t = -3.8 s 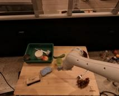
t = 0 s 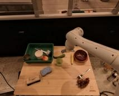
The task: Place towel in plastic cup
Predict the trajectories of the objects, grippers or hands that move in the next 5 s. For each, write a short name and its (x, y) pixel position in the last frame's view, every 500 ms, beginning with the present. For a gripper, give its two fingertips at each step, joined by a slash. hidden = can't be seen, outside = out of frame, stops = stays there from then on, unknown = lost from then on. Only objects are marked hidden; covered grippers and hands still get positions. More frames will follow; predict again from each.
gray towel: (68, 51) (68, 50) (68, 50) (67, 51) (65, 52) (64, 54) (62, 55) (60, 57) (59, 58) (59, 59) (58, 59)
robot's right gripper: (67, 53)/(67, 52) (67, 52)/(67, 51) (67, 52)/(67, 51) (65, 53)/(65, 52) (64, 55)/(64, 54) (63, 56)/(62, 55) (62, 57)/(61, 56) (61, 59)/(61, 58) (61, 60)/(60, 59) (60, 61)/(59, 60) (62, 63)/(56, 59)

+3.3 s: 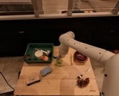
gray towel: (61, 56) (60, 57) (59, 59) (58, 59) (58, 60) (60, 62) (68, 64) stops
robot's right gripper: (61, 58)/(61, 58) (61, 59)/(60, 59) (61, 60)/(60, 60) (61, 62)/(57, 59) (64, 64)/(55, 57) (64, 64)/(55, 57) (64, 64)/(55, 57) stops

